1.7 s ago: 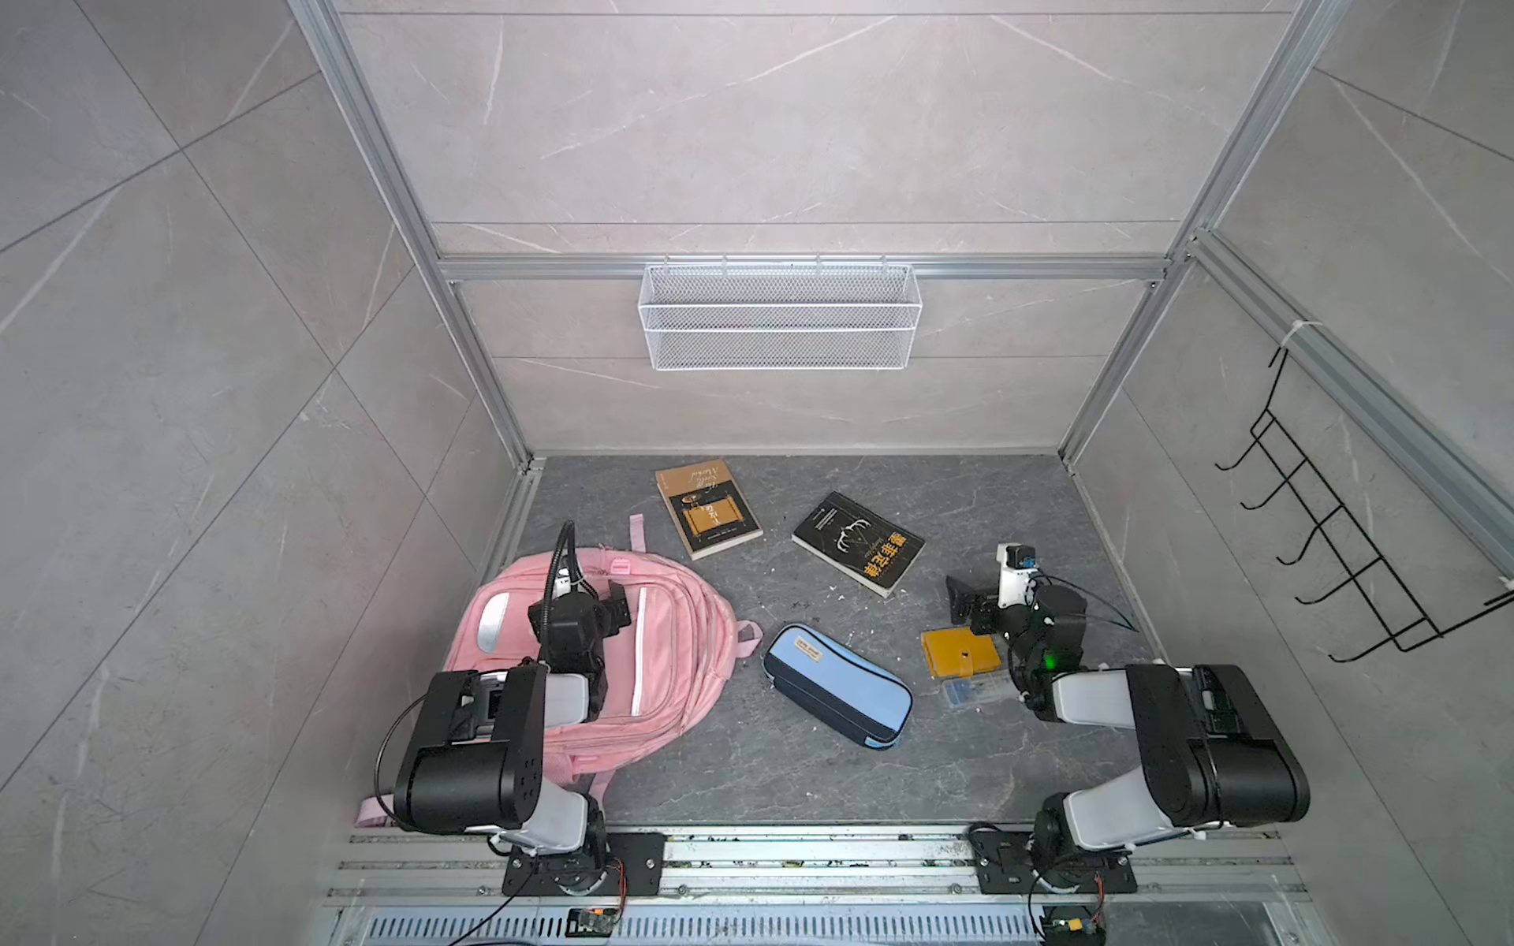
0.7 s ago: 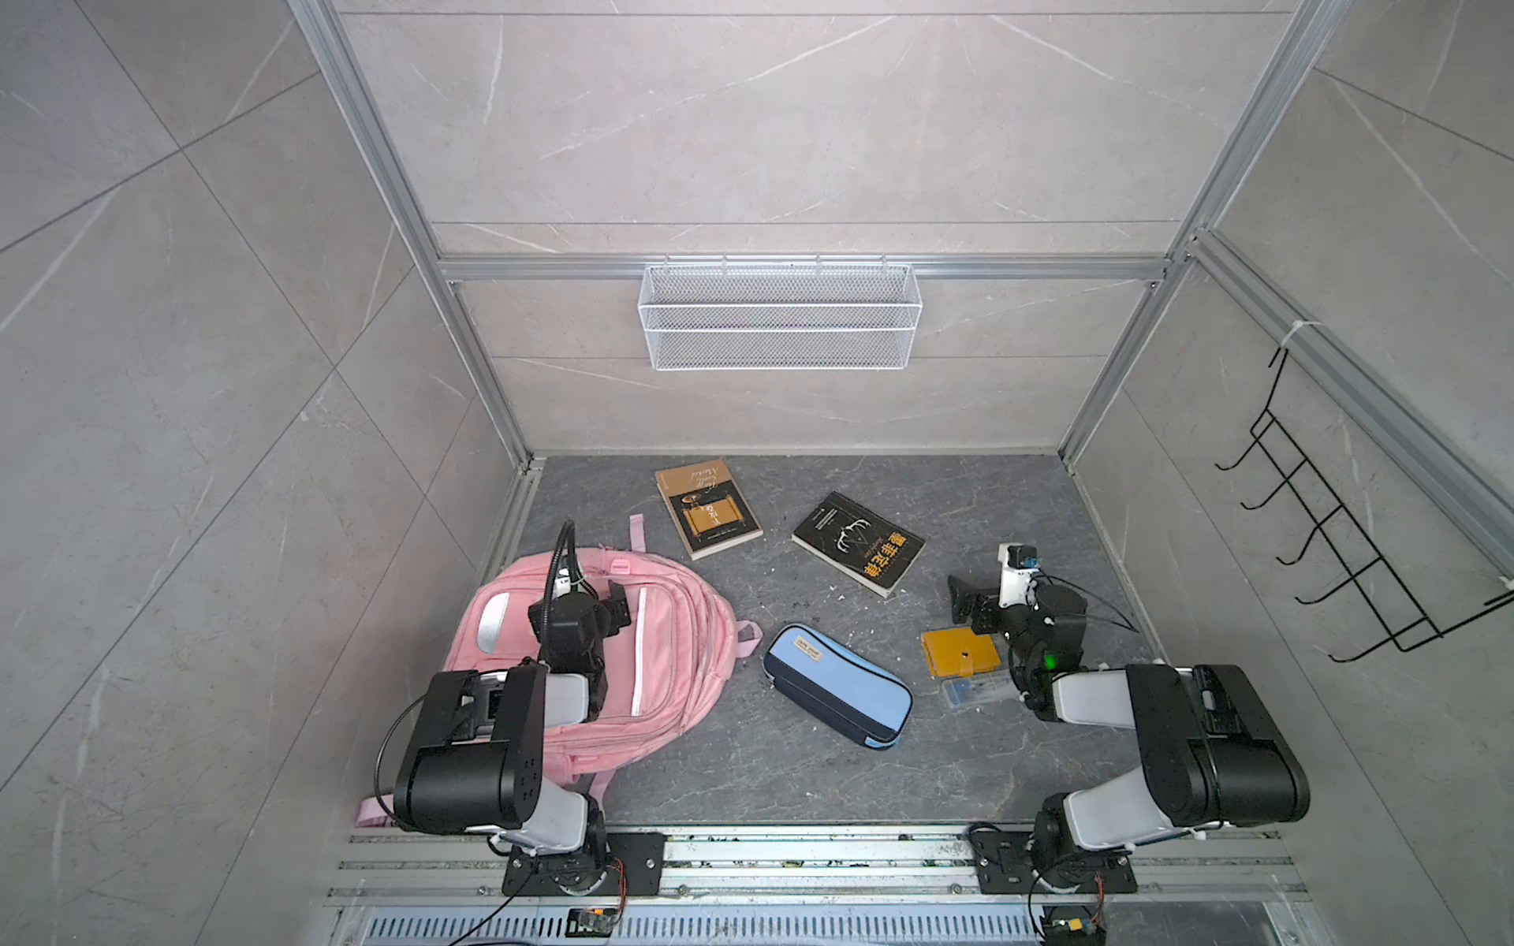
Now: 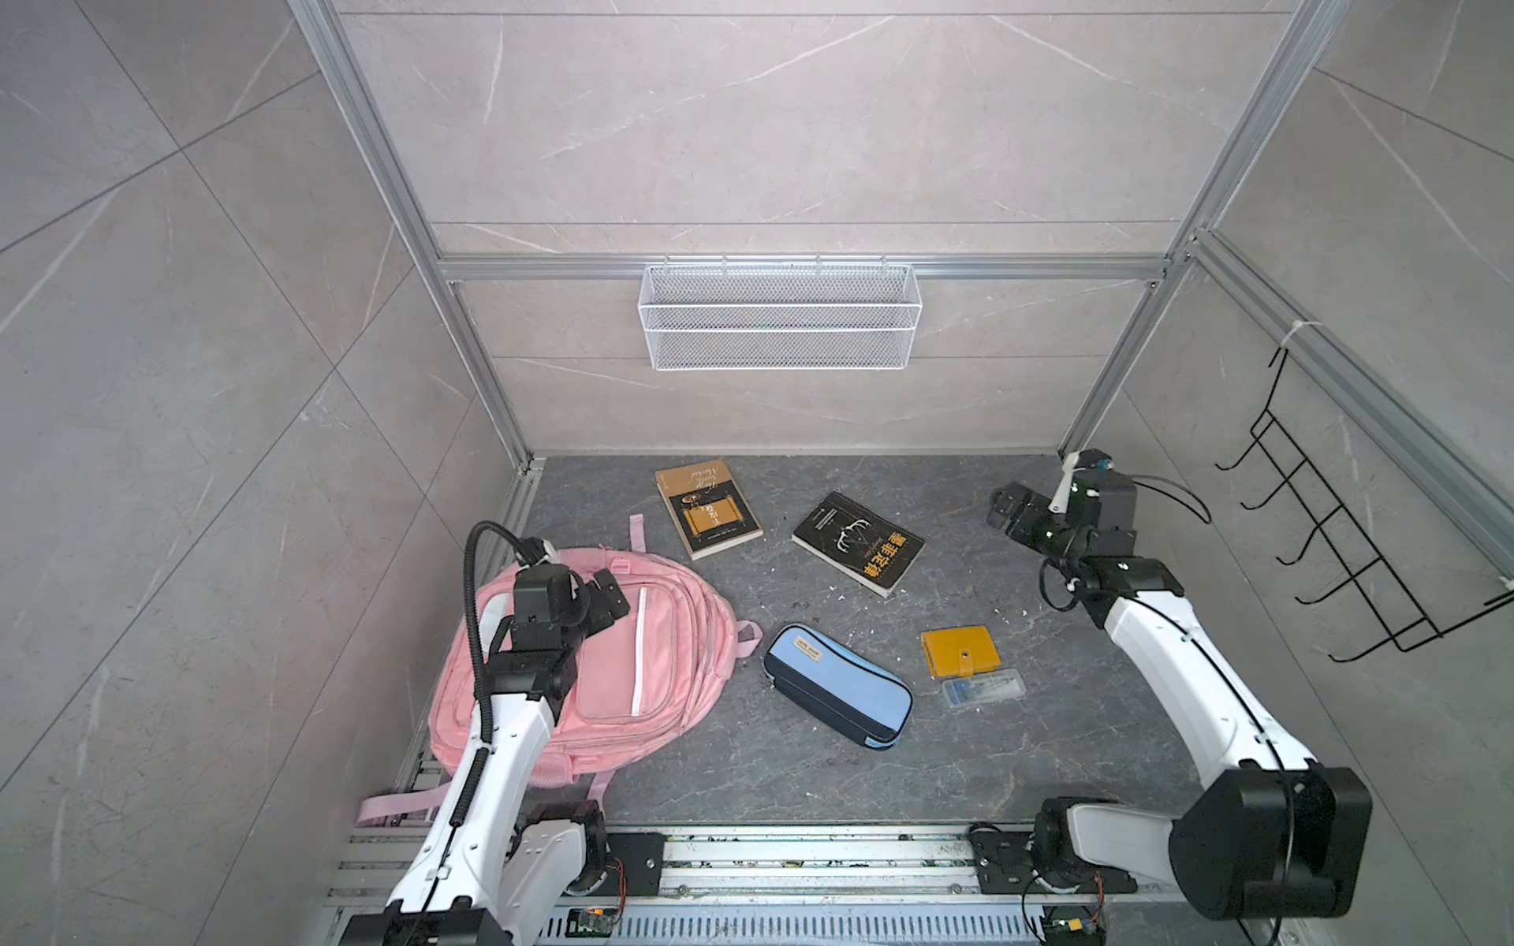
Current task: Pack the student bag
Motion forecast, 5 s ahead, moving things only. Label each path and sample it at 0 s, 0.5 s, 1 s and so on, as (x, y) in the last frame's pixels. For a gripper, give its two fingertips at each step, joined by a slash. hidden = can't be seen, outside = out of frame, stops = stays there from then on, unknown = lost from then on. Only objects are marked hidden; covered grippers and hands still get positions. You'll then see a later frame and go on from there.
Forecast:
pink backpack: (584, 665) (584, 665) (584, 665) (592, 666) (601, 667) (637, 673) (660, 682) (686, 692) (704, 694) stops
blue pencil case: (837, 686) (837, 686) (837, 686) (858, 674) (884, 658) (909, 645) stops
robot's left gripper: (561, 606)/(613, 579) (617, 653)/(662, 626) (626, 652)/(669, 625) (649, 657)/(689, 632) (673, 662)/(697, 647) (722, 672)/(741, 665) (726, 676)/(744, 669) (720, 658)/(752, 642) (738, 622)/(771, 603) (729, 618)/(764, 599) (704, 653)/(740, 633)
robot's right gripper: (992, 496)/(1045, 522) (816, 585)/(869, 595) (749, 631)/(798, 630) (739, 702)/(787, 705) (764, 674)/(810, 692) (770, 612)/(809, 632) (777, 636)/(786, 641) (826, 663)/(831, 665) (843, 674)/(848, 676) (829, 657)/(862, 666) (784, 591)/(819, 594)

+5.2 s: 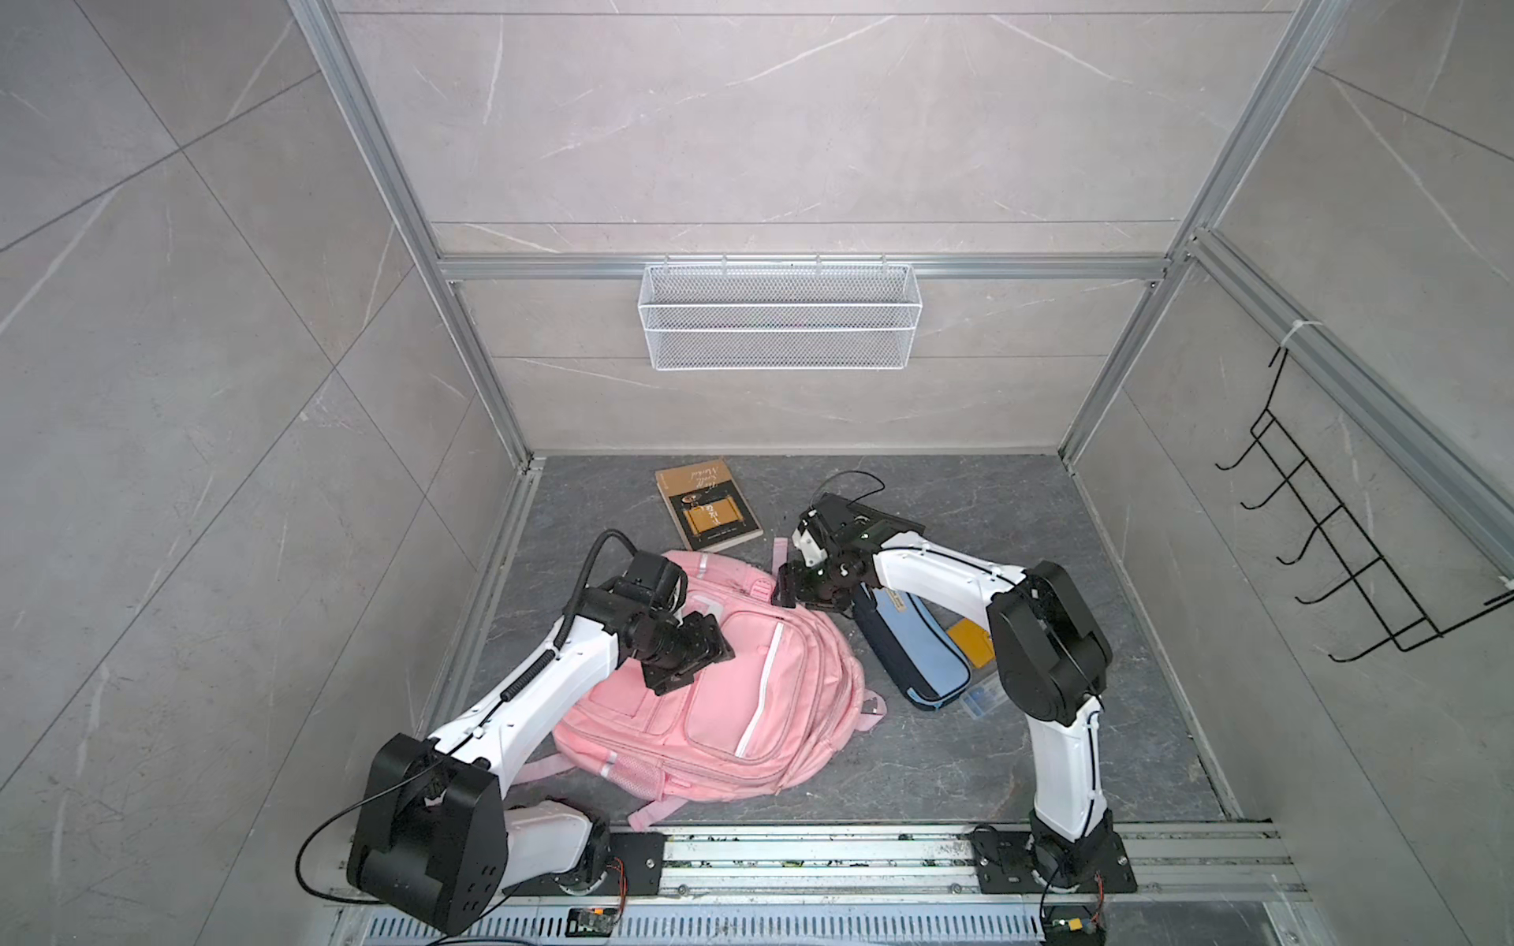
pink backpack: (707, 681) (704, 683) (708, 666) (706, 657) (703, 653) (703, 653) (703, 653) (703, 653) (705, 651) (714, 643) (720, 641)
robot's left gripper: (696, 677)/(733, 654) (699, 679)/(733, 655) (697, 654)/(729, 629) (699, 624)/(731, 602) (712, 592)/(766, 582) (751, 614)/(793, 611) (752, 624)/(792, 620) (760, 631)/(783, 629) (776, 632)/(776, 632) (775, 613)/(776, 612) (752, 603)/(753, 603)
robot's right gripper: (773, 602)/(805, 605) (776, 608)/(789, 609) (791, 611)/(793, 611) (790, 641)/(801, 641) (838, 579)/(868, 589) (859, 578)/(898, 597) (864, 589)/(905, 607) (869, 595)/(910, 615) (866, 587)/(907, 608) (854, 577)/(882, 582) (853, 603)/(872, 595)

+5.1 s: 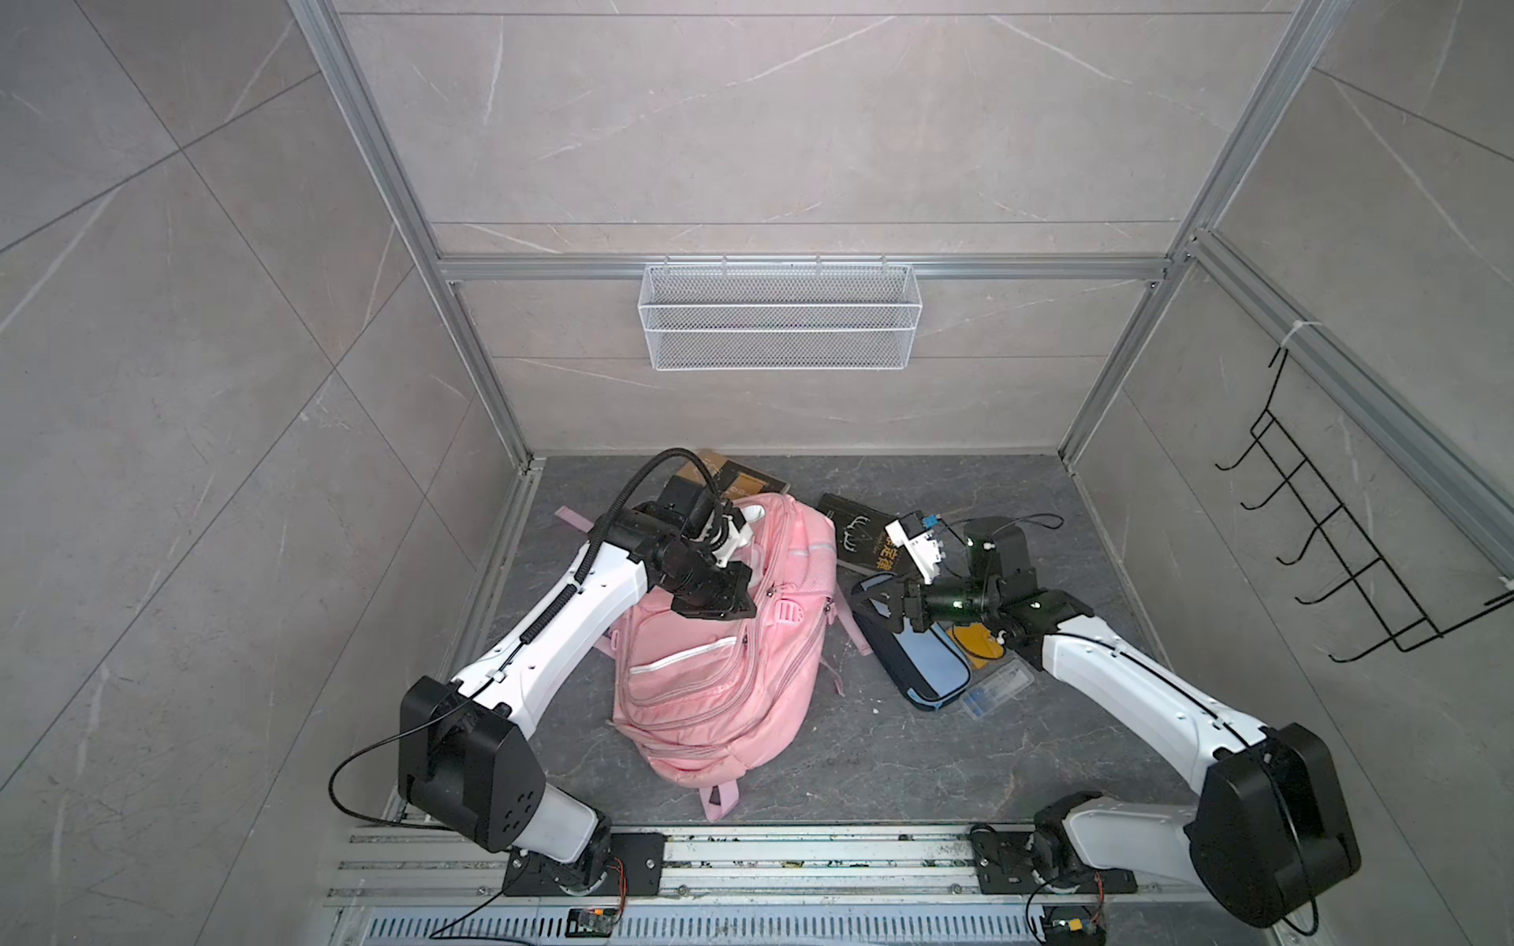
robot's left gripper: (752, 610)/(753, 610) (746, 608)/(747, 608) (749, 608)/(750, 608) (750, 608)/(751, 608) (748, 604)/(749, 604) (742, 603)/(743, 603) (743, 604)/(743, 604) (742, 601)/(743, 601) (734, 588)/(734, 587) (736, 576)/(737, 576) (739, 572)/(740, 571)
robot's right gripper: (850, 603)/(867, 593) (832, 632)/(840, 620) (825, 627)/(834, 615) (818, 638)/(822, 632) (826, 632)/(827, 630) (828, 634)/(831, 631) (822, 641)/(830, 631) (824, 638)/(826, 636) (828, 658)/(831, 655) (808, 684)/(810, 681) (802, 708)/(804, 704)

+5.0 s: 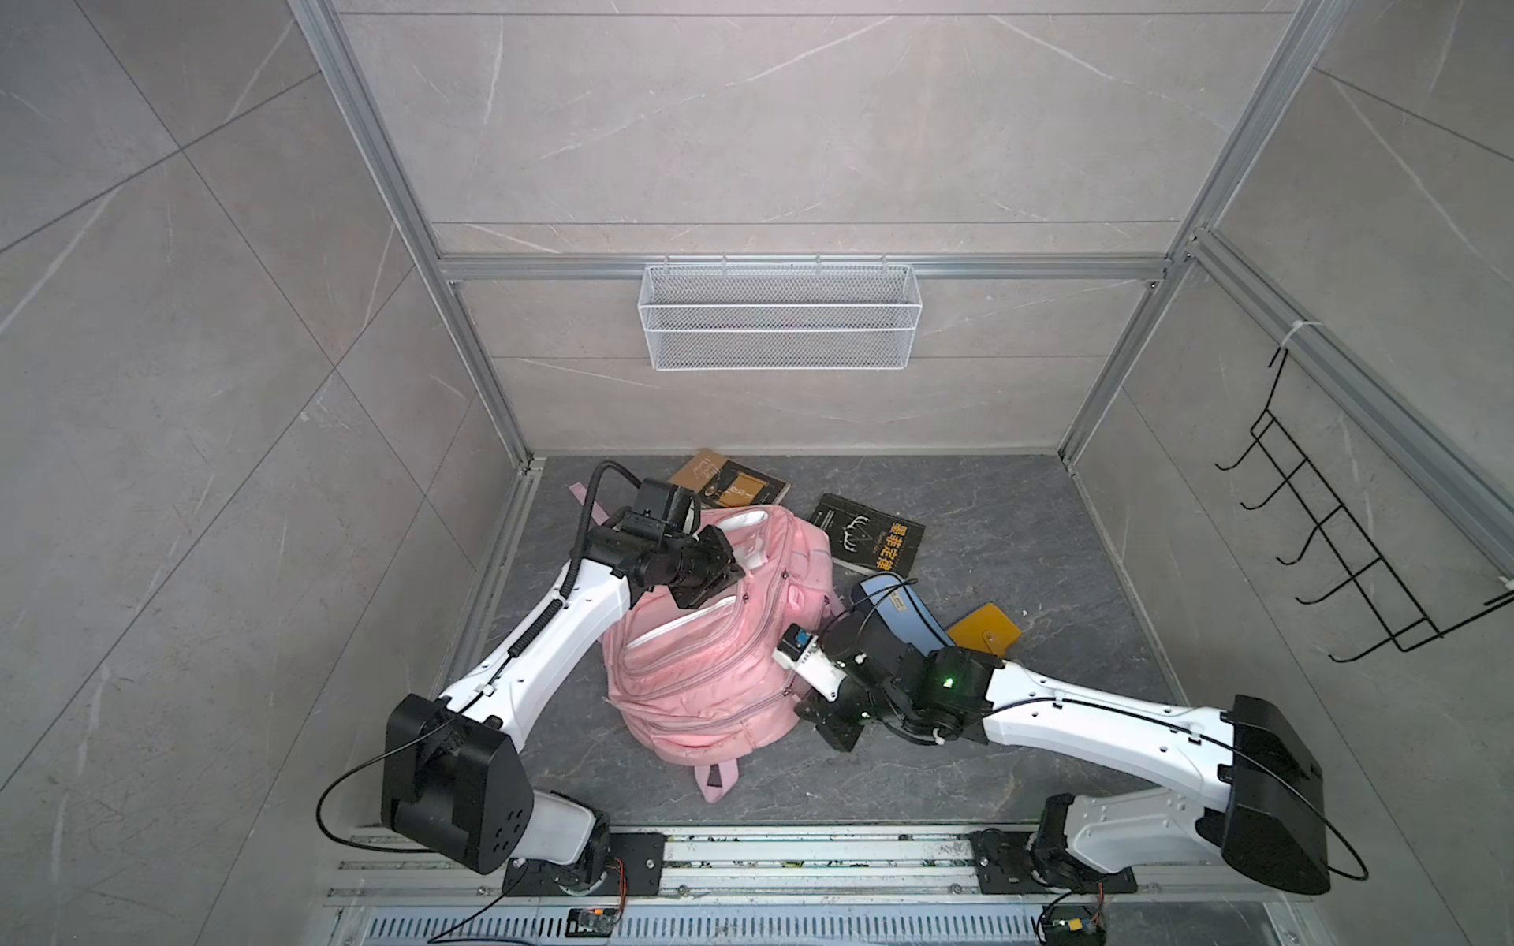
pink backpack: (717, 636) (731, 641) (735, 641) (739, 641) (737, 640) (730, 639) (681, 665) (679, 641) (684, 627) (694, 635) (709, 634)
robot's left gripper: (739, 571)/(740, 571) (721, 614)/(766, 610) (730, 640)/(772, 664) (756, 652)/(763, 658) (769, 639)/(770, 639) (754, 615)/(756, 615) (697, 637)/(698, 637) (716, 602)/(717, 601) (732, 583)/(732, 582) (727, 576)/(742, 561) (669, 586)/(709, 569)
robot's right gripper: (798, 711)/(800, 707) (835, 681)/(838, 678) (851, 675)/(854, 673) (854, 671)/(857, 669) (846, 675)/(850, 672) (833, 690)/(836, 687) (805, 667)/(807, 664) (806, 664)/(808, 661) (788, 699)/(791, 695) (792, 708)/(795, 705) (836, 680)/(839, 678)

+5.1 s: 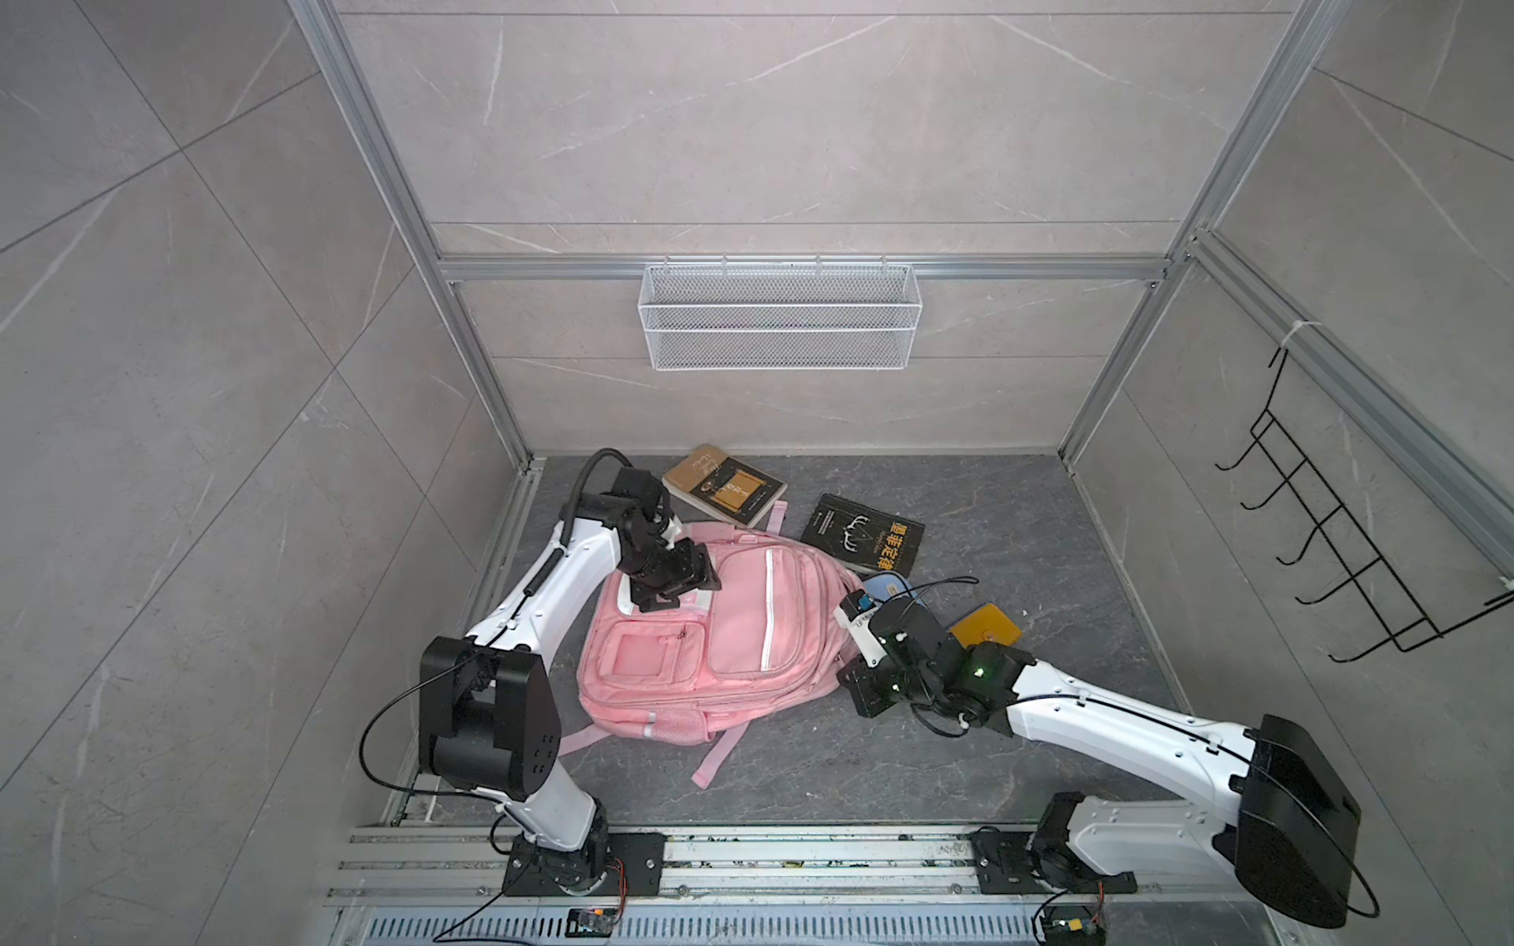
robot's left gripper: (684, 601)/(721, 585) (720, 623)/(744, 612) (724, 637)/(751, 625) (741, 627)/(741, 627) (722, 615)/(722, 615) (718, 591)/(718, 590) (718, 585)/(719, 584) (726, 597)/(727, 596) (702, 617)/(703, 617) (671, 622)/(704, 618) (729, 590)/(781, 591)
robot's right gripper: (839, 677)/(843, 675) (844, 669)/(847, 668) (844, 670)/(848, 668) (850, 670)/(853, 669) (839, 683)/(842, 681) (791, 715)/(794, 712) (751, 731)/(754, 728) (781, 669)/(810, 650) (886, 633)/(929, 636) (920, 627)/(970, 637) (916, 594)/(963, 607)

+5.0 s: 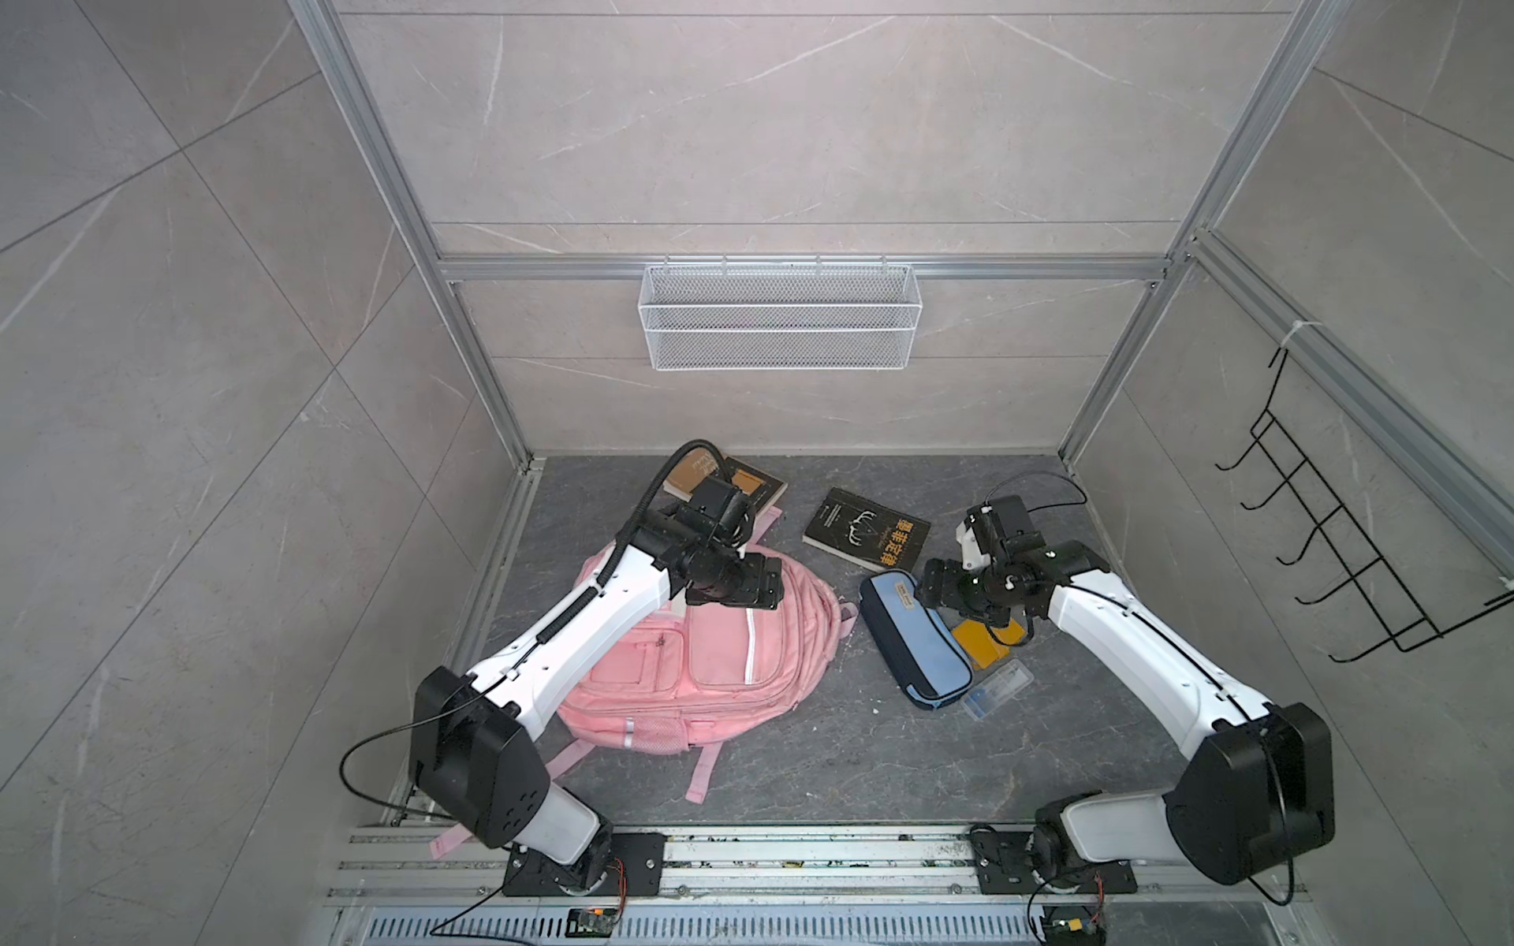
black book with yellow lettering: (866, 532) (866, 532) (866, 532) (866, 532) (866, 532) (863, 537) (861, 549) (859, 546) (866, 518) (851, 554) (836, 591)
robot's left gripper: (729, 590)/(781, 591) (773, 552)/(822, 547) (803, 543)/(847, 532) (830, 563)/(869, 549) (838, 569)/(876, 553) (836, 565)/(869, 544) (828, 556)/(851, 538) (829, 551)/(849, 534) (814, 543)/(839, 529) (763, 472)/(787, 467) (730, 525)/(761, 524)
robot's right gripper: (916, 594)/(963, 607) (915, 546)/(962, 571) (910, 495)/(952, 518) (895, 467)/(936, 483) (888, 502)/(926, 520) (880, 521)/(911, 534) (871, 541)/(893, 555) (859, 550)/(870, 560) (867, 522)/(872, 525) (853, 508)/(858, 509) (840, 598)/(844, 597)

